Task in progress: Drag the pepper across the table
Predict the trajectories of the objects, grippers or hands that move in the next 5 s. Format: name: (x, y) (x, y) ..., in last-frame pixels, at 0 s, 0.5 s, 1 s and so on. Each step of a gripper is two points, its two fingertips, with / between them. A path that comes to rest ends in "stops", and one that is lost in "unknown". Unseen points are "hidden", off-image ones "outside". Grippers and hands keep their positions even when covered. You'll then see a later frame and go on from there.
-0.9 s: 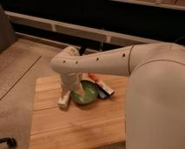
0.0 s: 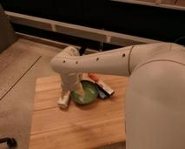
robot's right gripper: (64, 98)/(82, 96) (64, 98)/(82, 96) (64, 98)/(82, 96) (63, 96)/(81, 94) (71, 84)/(87, 79) (83, 80)/(97, 74) (85, 80)/(100, 75) (94, 77)/(107, 69) (93, 73)/(103, 64) (92, 72)/(103, 64) (97, 73)/(107, 65)

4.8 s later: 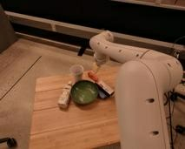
red-orange pepper: (93, 77) (93, 77) (93, 77) (93, 77) (93, 77) (93, 77) (93, 77) (93, 76) (96, 76) (100, 75) (107, 73)
robot's right gripper: (95, 73)/(105, 64) (97, 75)/(106, 67) (96, 75)/(104, 67) (93, 75)/(101, 67) (93, 77)/(101, 69) (92, 77)/(100, 69) (90, 78)/(98, 70) (89, 79)/(96, 71) (92, 78)/(95, 75) (97, 74)/(98, 74) (109, 71)/(110, 70)

